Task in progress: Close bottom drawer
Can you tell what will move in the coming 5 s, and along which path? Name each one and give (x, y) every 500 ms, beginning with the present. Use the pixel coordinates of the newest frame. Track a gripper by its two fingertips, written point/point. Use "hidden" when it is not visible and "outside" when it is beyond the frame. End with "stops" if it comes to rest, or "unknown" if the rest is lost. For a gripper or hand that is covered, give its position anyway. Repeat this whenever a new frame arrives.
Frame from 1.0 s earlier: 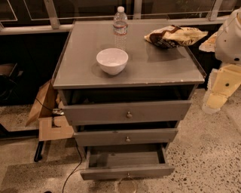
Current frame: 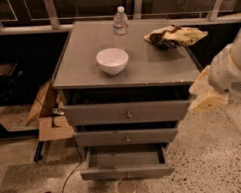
robot gripper: (189, 91)/(189, 109) (185, 111)/(184, 124) (180, 132)/(180, 139) (178, 148)/(178, 151) (180, 155)/(181, 159) (183, 163)/(184, 166) (179, 172)/(180, 176) (173, 180)/(174, 183) (171, 181)/(172, 184) (164, 181)/(165, 185) (162, 181)/(163, 184)

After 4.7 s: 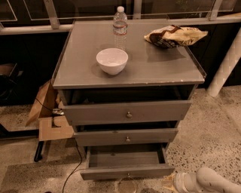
gray wooden drawer: (127, 161) (127, 161) (127, 161) (127, 161) (127, 161) (127, 161) (127, 160) (126, 158) (126, 155) (126, 151) (126, 148)
robot gripper: (162, 181)/(163, 185) (162, 180)/(163, 184) (161, 179)/(162, 182) (158, 176)/(159, 179) (156, 174)/(156, 177) (154, 173)/(155, 176) (153, 171)/(154, 174) (152, 168)/(153, 170) (151, 163)/(151, 166) (150, 159)/(150, 162) (150, 156)/(150, 158)

